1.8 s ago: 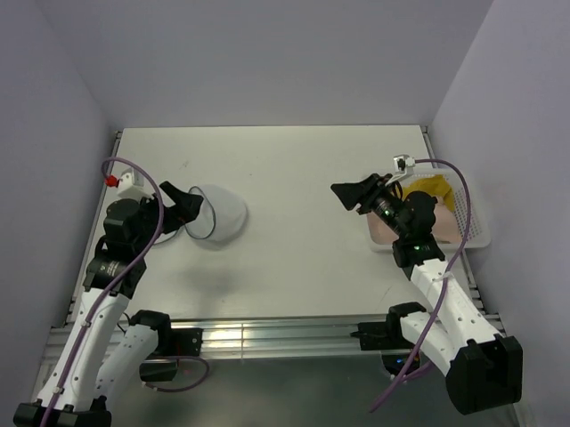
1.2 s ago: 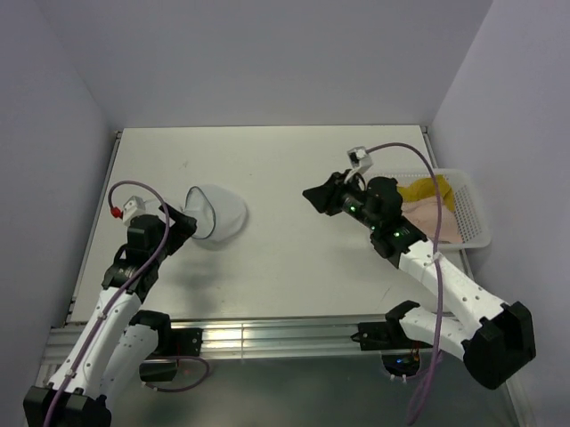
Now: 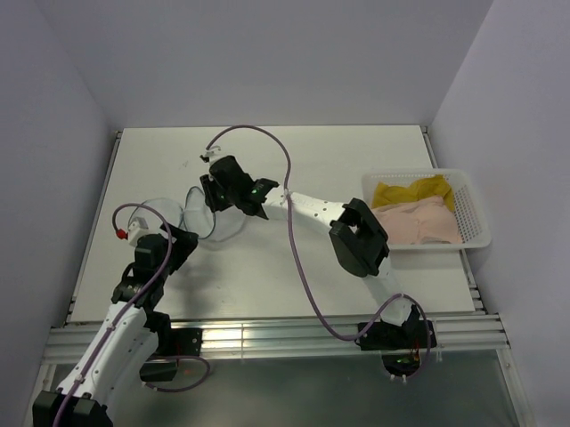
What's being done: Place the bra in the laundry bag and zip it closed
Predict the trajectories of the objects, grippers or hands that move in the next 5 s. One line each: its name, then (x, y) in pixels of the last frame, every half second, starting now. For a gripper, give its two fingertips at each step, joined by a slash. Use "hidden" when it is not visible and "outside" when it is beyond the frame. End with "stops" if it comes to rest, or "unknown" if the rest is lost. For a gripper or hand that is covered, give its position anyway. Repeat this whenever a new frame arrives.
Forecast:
white mesh laundry bag: (196, 216) (196, 217) (211, 217) (222, 213) (229, 205) (230, 196) (230, 196) (230, 197) (230, 197) (231, 205) (227, 217)
robot's left gripper: (179, 253)/(195, 235) (180, 248)/(195, 228) (188, 244)/(200, 229) (204, 230)/(204, 230) (207, 191)/(207, 191) (215, 181)/(230, 170) (183, 209)/(198, 197) (192, 244)/(205, 232) (194, 237)/(202, 229) (196, 226)/(196, 226) (179, 230)/(179, 229)
robot's right gripper: (206, 203)/(213, 200) (215, 203)/(215, 203) (231, 200)/(231, 200) (238, 205)/(238, 205) (234, 236)/(234, 236) (220, 243)/(233, 237) (267, 206)/(285, 207) (274, 190)/(290, 194) (276, 194)/(288, 198) (281, 203)/(282, 204) (274, 217)/(274, 218)

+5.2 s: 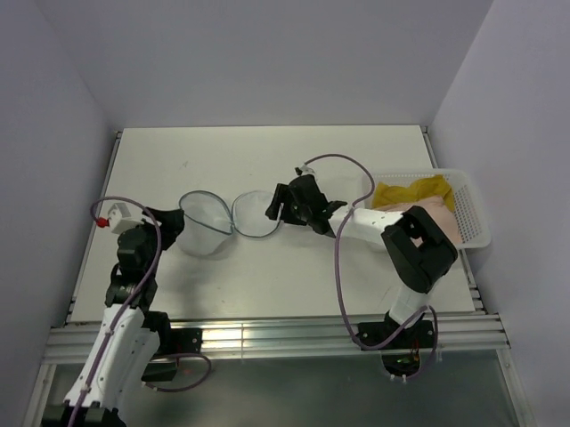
pink bra: (415, 222) (415, 222) (415, 222) (414, 222) (414, 221) (409, 219) (394, 212) (390, 206) (379, 188) stops
robot's left gripper: (167, 224)/(180, 210) (193, 193)/(211, 191) (236, 216)/(251, 228) (232, 219)/(249, 230) (233, 219)/(250, 229) (233, 218)/(250, 228) (235, 218)/(253, 226) (282, 226)/(299, 235) (327, 198)/(346, 207) (349, 182)/(361, 187) (358, 178)/(358, 178)
robot's right gripper: (267, 213)/(286, 216) (332, 166)/(345, 170) (385, 200)/(394, 206) (375, 209)/(387, 216) (372, 207)/(384, 214) (377, 214)/(377, 214) (393, 190)/(393, 190) (405, 178)/(405, 178) (402, 155)/(402, 155) (397, 155)/(397, 155) (395, 155)/(396, 156)

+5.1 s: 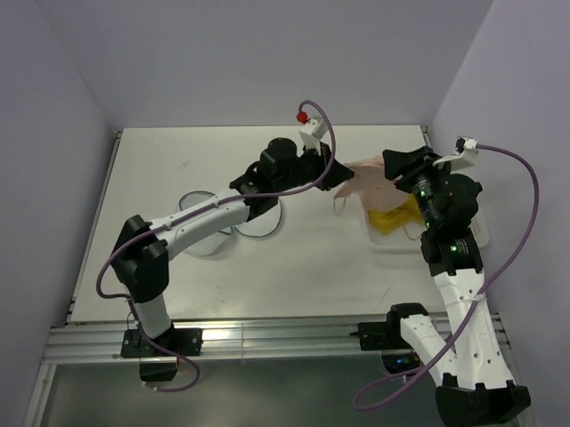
pink bra: (377, 183) (343, 181) (319, 199) (309, 206) (305, 205) (301, 195) (294, 187) (291, 188) (286, 185) (276, 193) (267, 203)
robot's left gripper: (352, 173)/(352, 173) (322, 160)/(322, 160) (298, 178)/(298, 178) (290, 181)/(290, 181) (286, 180)/(286, 180) (266, 188)/(285, 200) (248, 207)/(269, 224) (271, 202)/(284, 213) (278, 201)/(278, 201) (272, 185)/(272, 185) (262, 202)/(262, 202)
robot's right gripper: (386, 150)/(399, 156) (350, 160)/(371, 139) (309, 189)/(318, 161) (293, 186)/(305, 168) (293, 188)/(307, 168) (301, 167)/(301, 167) (298, 150)/(298, 150) (296, 152)/(296, 152) (302, 169)/(302, 169) (298, 224)/(300, 209) (290, 201)/(300, 175)

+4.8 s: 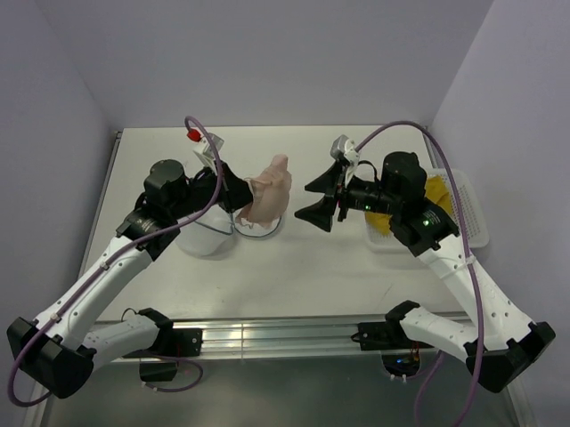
white mesh laundry bag: (224, 222) (224, 222) (224, 222) (224, 222) (224, 222) (224, 221) (224, 220) (228, 221) (232, 225) (236, 229) (249, 237)
pink bra: (267, 193) (268, 223) (266, 231) (266, 236) (271, 228) (265, 204) (239, 191) (224, 196) (221, 210) (221, 222) (231, 230)
robot's left gripper: (264, 190)/(264, 190) (262, 216)/(262, 216) (262, 228)/(262, 228) (260, 230)/(260, 231) (228, 193)/(247, 210) (180, 202)/(203, 194) (176, 216)/(191, 207) (192, 210)/(192, 210) (203, 211)/(203, 211) (208, 216)/(208, 216) (231, 212)/(231, 212)
robot's right gripper: (295, 212)/(304, 188) (276, 213)/(279, 182) (268, 242)/(266, 211) (266, 238)/(265, 232) (266, 231)/(266, 230) (262, 200)/(262, 199) (234, 185)/(234, 185) (219, 192)/(219, 192) (217, 202)/(218, 202) (216, 222)/(217, 222) (226, 234)/(226, 234)

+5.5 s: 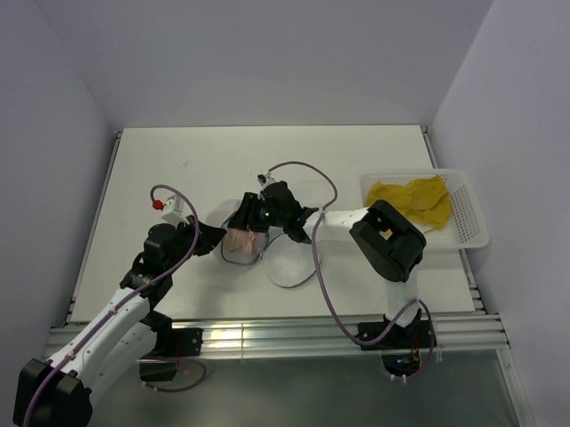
white mesh laundry bag: (262, 245) (264, 240) (265, 240) (265, 240) (264, 238) (263, 232) (262, 226) (259, 224) (255, 228) (262, 224) (264, 229)
pink bra: (241, 238) (244, 233) (244, 232) (245, 232) (245, 231) (247, 227) (248, 223) (245, 221) (239, 222) (243, 219) (246, 217)
robot's left gripper: (224, 230)/(224, 230) (225, 220)/(225, 220) (225, 219)/(225, 219) (227, 217)/(227, 217) (227, 217)/(227, 217) (230, 214)/(230, 214) (231, 201)/(231, 201) (229, 213)/(229, 213) (212, 208)/(213, 208) (209, 203)/(217, 199) (221, 210)/(232, 205)
robot's right gripper: (228, 224)/(239, 225) (235, 217)/(258, 215) (290, 229)/(306, 228) (319, 246)/(336, 250) (312, 251)/(324, 255) (311, 212)/(311, 212) (295, 198)/(295, 198) (296, 200)/(296, 200) (293, 230)/(293, 230) (311, 227)/(311, 227) (309, 210)/(328, 210)

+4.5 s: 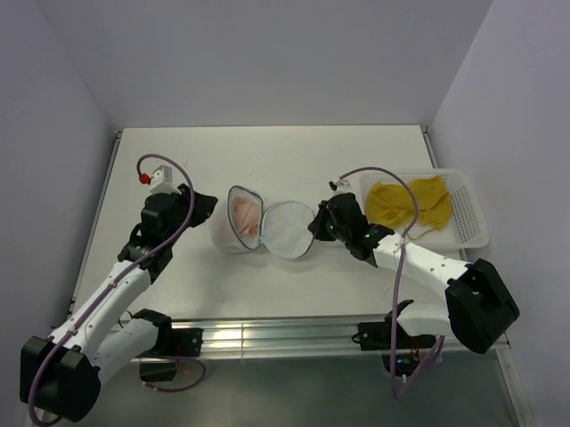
yellow bra: (409, 204) (409, 204) (409, 204) (408, 204) (407, 204) (409, 204) (382, 179) (359, 174) (343, 171) (333, 169) (328, 168)
robot's left gripper: (210, 201)/(216, 198) (221, 211)/(232, 205) (208, 201)/(227, 196) (201, 195)/(222, 196) (201, 197)/(222, 199) (202, 196)/(222, 198) (220, 196)/(238, 200) (280, 204)/(297, 216) (291, 195)/(312, 207) (293, 199)/(314, 212) (306, 195)/(319, 205)
robot's right gripper: (310, 227)/(310, 227) (307, 212)/(326, 212) (375, 187)/(379, 188) (371, 187)/(381, 192) (370, 189)/(378, 193) (380, 189)/(380, 189) (403, 149)/(403, 149) (369, 124)/(369, 124) (336, 124)/(336, 124) stops

